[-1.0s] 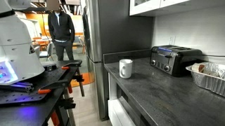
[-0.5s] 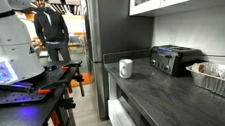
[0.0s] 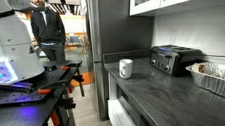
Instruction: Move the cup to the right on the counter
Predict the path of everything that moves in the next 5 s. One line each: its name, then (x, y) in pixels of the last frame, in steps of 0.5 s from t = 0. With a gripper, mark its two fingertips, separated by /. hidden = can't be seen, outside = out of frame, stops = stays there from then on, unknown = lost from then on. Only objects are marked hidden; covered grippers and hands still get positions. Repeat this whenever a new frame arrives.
white mug: (126, 69) (126, 69) (126, 69) (126, 69) (126, 69) (126, 69) (126, 68) (129, 69) (134, 74) (140, 78) (145, 84)
gripper: outside (139, 19)/(132, 19) (137, 49)/(130, 45) (138, 51)/(130, 47) (140, 59)/(131, 54) (133, 65)/(125, 60) (133, 69)/(126, 64) (132, 68)/(131, 67) (136, 70)/(135, 70) (146, 77)/(145, 76) (153, 86)/(151, 85)

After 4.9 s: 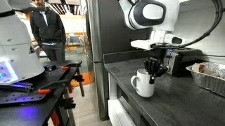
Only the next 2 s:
white mug: (144, 83) (149, 86) (151, 87) stops
gripper: (152, 83)/(150, 82) (157, 89)/(155, 88) (157, 88)/(156, 87) (159, 91)/(156, 87) (165, 86)/(158, 77)

